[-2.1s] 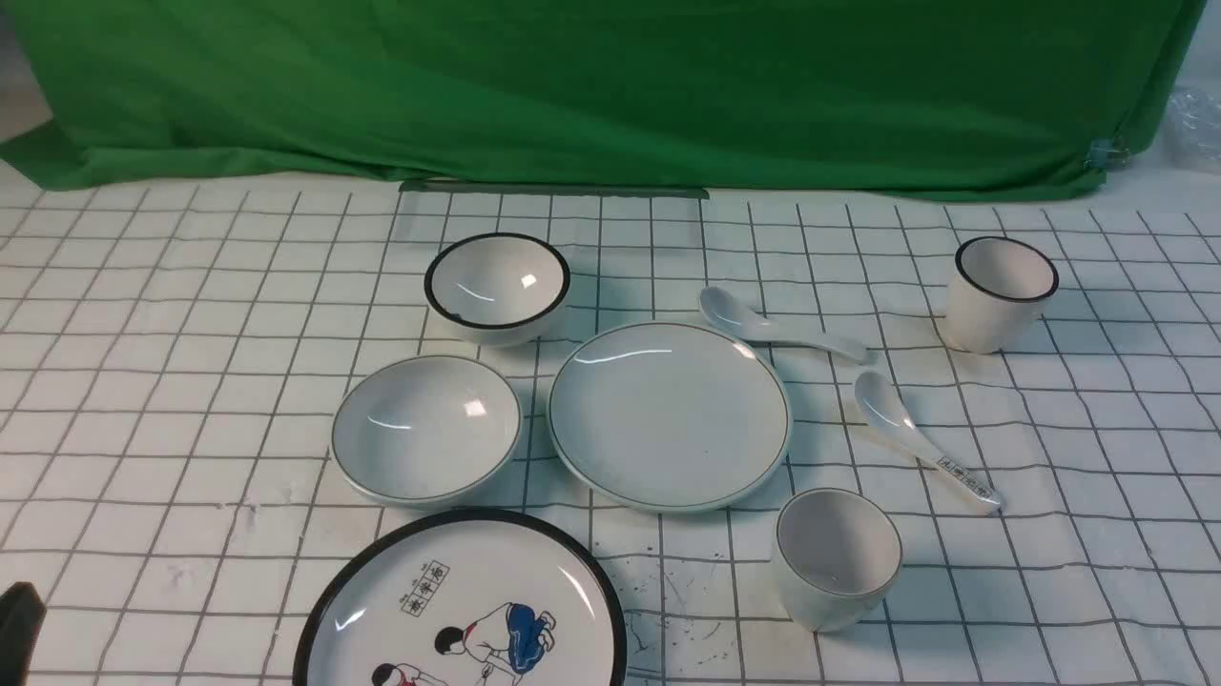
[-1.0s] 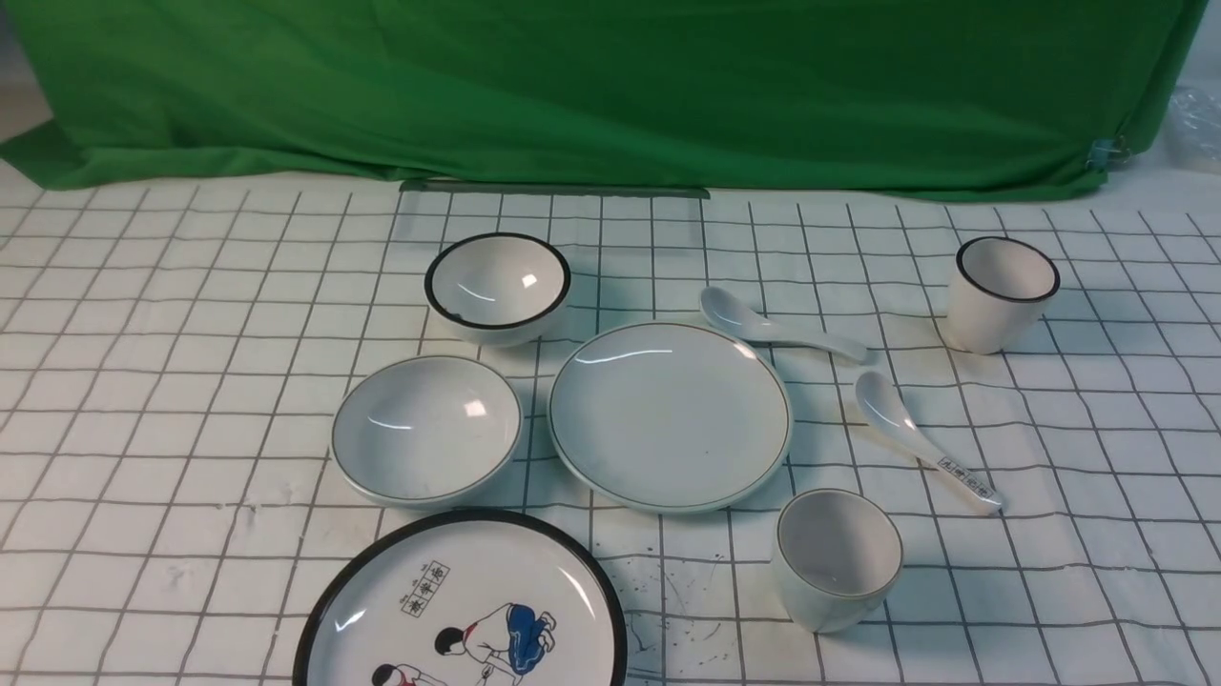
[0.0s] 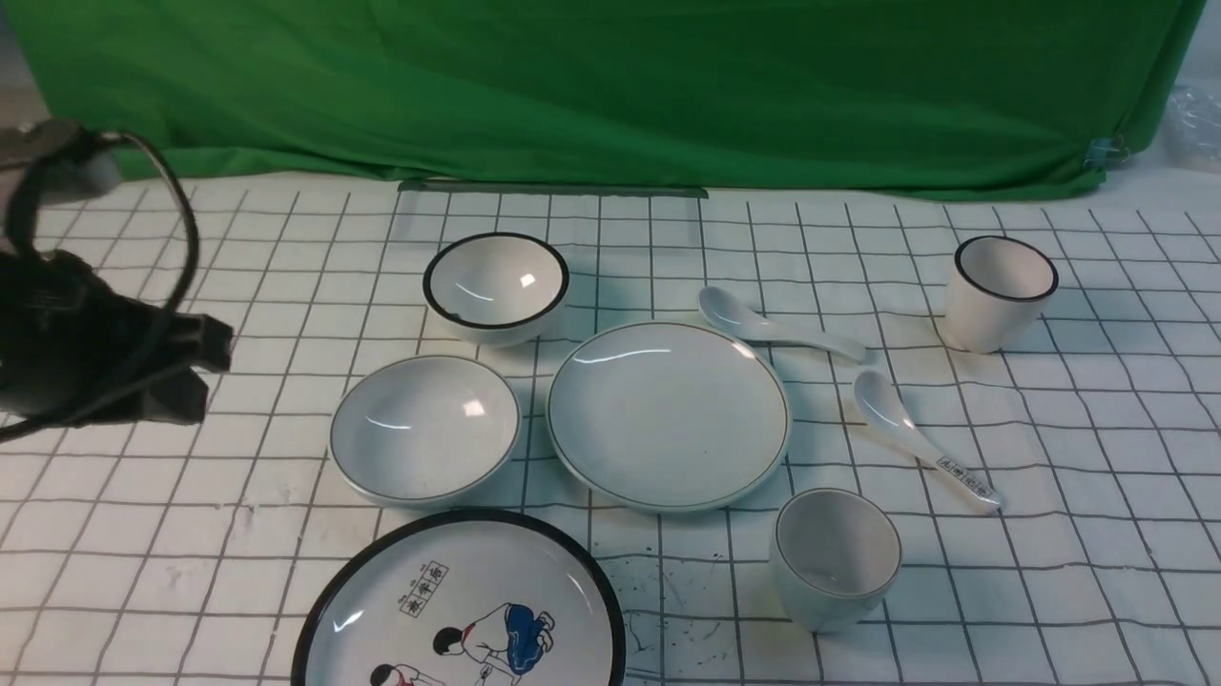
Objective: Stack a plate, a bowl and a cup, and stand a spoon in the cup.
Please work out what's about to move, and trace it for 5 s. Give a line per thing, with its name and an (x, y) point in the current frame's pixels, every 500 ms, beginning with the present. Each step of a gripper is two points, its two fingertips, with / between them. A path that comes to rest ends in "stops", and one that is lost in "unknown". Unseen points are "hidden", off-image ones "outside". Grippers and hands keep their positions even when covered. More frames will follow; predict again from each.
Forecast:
pale blue shallow bowl: (425, 431) (425, 431) (425, 431) (443, 417) (622, 347) (681, 387) (670, 398) stops
pale blue cup: (836, 558) (836, 558) (836, 558) (836, 558) (836, 558) (836, 558) (836, 558) (840, 551) (798, 424) (706, 347) (676, 374)
robot's left gripper: (197, 397)/(197, 397) (290, 339)/(317, 340) (337, 416)/(407, 416) (371, 407)/(377, 406) (555, 337)/(561, 337) (622, 374)/(627, 374) (556, 386)/(602, 390) (447, 404)/(447, 404) (322, 575)/(322, 575) (294, 563)/(294, 563) (294, 564)/(294, 564)
robot's right gripper: outside (1119, 607)/(1124, 605) (1089, 535)/(1095, 534) (1086, 529)/(1095, 527) (1085, 530)/(1097, 527) (1087, 534)/(1101, 530) (998, 489)/(1047, 476) (854, 519)/(923, 501) (854, 437)/(866, 434) (706, 337)/(717, 334) (689, 355)/(719, 348)

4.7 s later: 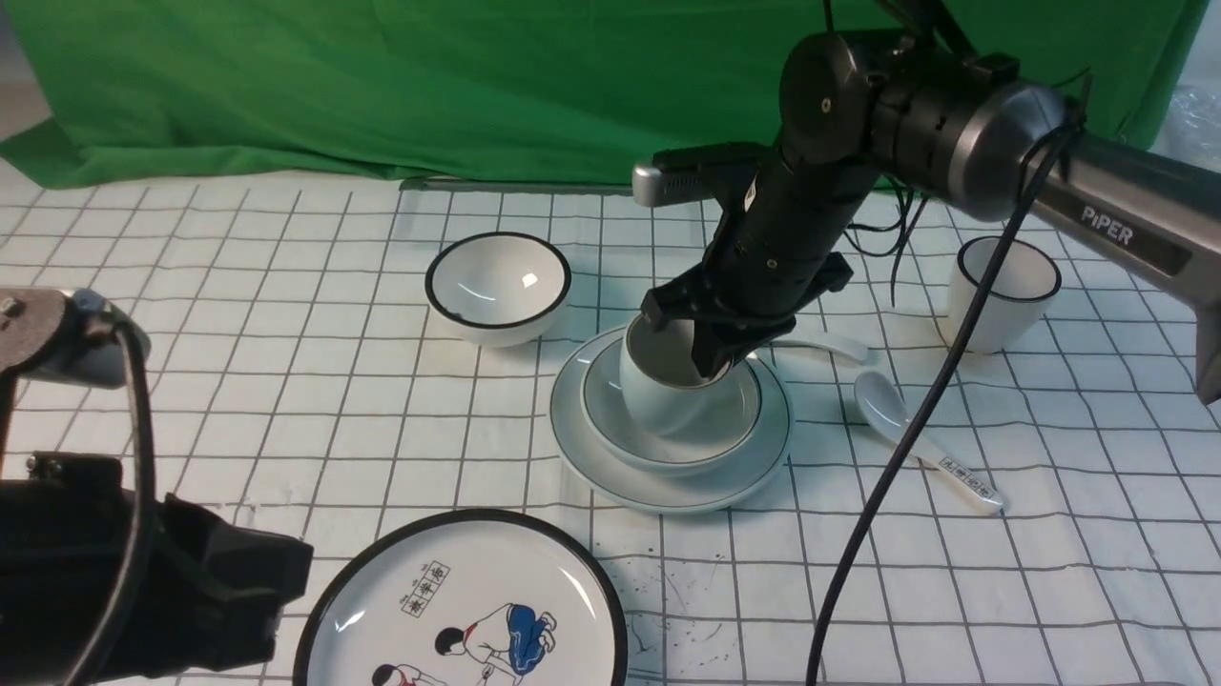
plain white ceramic spoon: (778, 326) (778, 326) (778, 326) (779, 304) (780, 195) (777, 152) (751, 316) (731, 319) (728, 337) (720, 337) (708, 335)
robot's left gripper: (294, 564)/(294, 564) (290, 562)/(291, 562) (289, 563)/(289, 563) (282, 584)/(282, 584) (279, 585)/(279, 585) (266, 610)/(266, 610) (265, 607)/(265, 607) (259, 604)/(259, 604) (257, 597)/(257, 597) (243, 590)/(243, 590) (244, 579)/(244, 580)
robot's right gripper: (699, 360)/(711, 358) (740, 315)/(773, 301) (818, 280)/(863, 254) (781, 362)/(823, 323) (813, 285)/(827, 275) (814, 206)/(827, 186) (788, 315)/(787, 290) (777, 336)/(775, 311) (779, 339)/(776, 310) (777, 325)/(773, 291) (807, 297)/(804, 261)

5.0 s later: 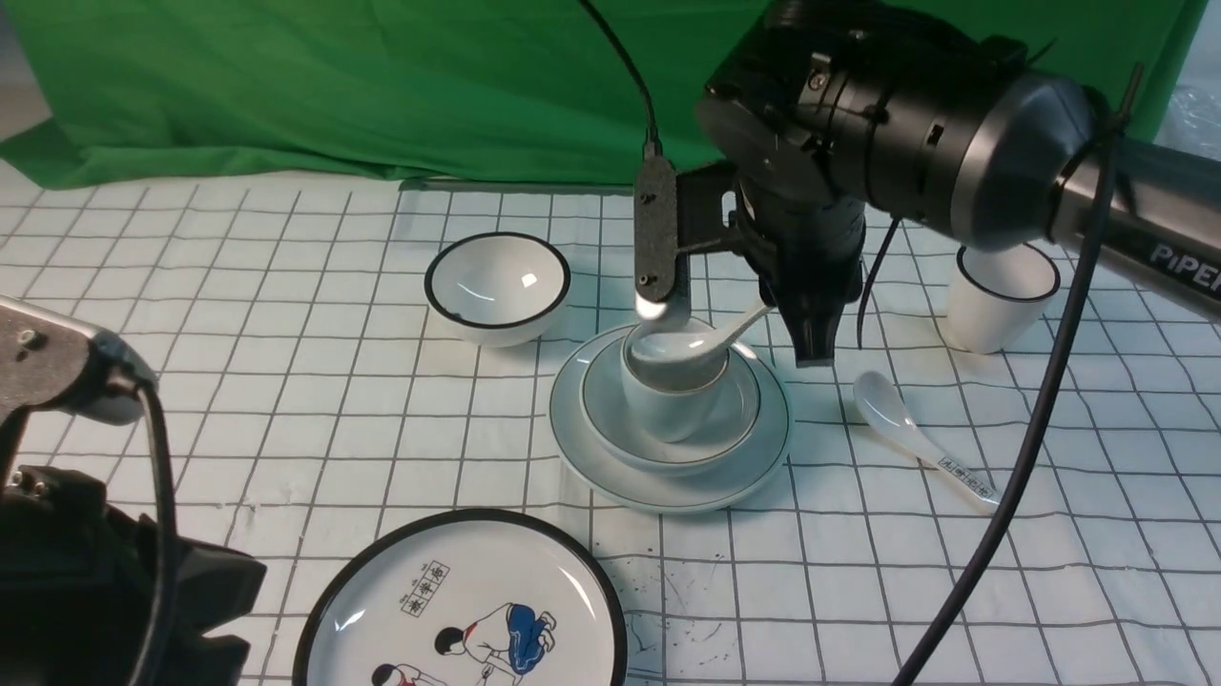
robot's left gripper: (244, 579)/(244, 580) (244, 579)/(245, 579) (232, 547)/(233, 547) (254, 506)/(255, 506) (129, 538)/(129, 538) (13, 515)/(13, 516) outside outside stops
robot's right gripper: (807, 297)/(804, 261) (815, 261)/(818, 223) outside (1204, 508)/(1208, 502) (1192, 574)/(1203, 552) (1187, 580)/(1203, 548) (1184, 584)/(1204, 545) (1180, 588)/(1203, 542) (1178, 592)/(1205, 539) outside outside

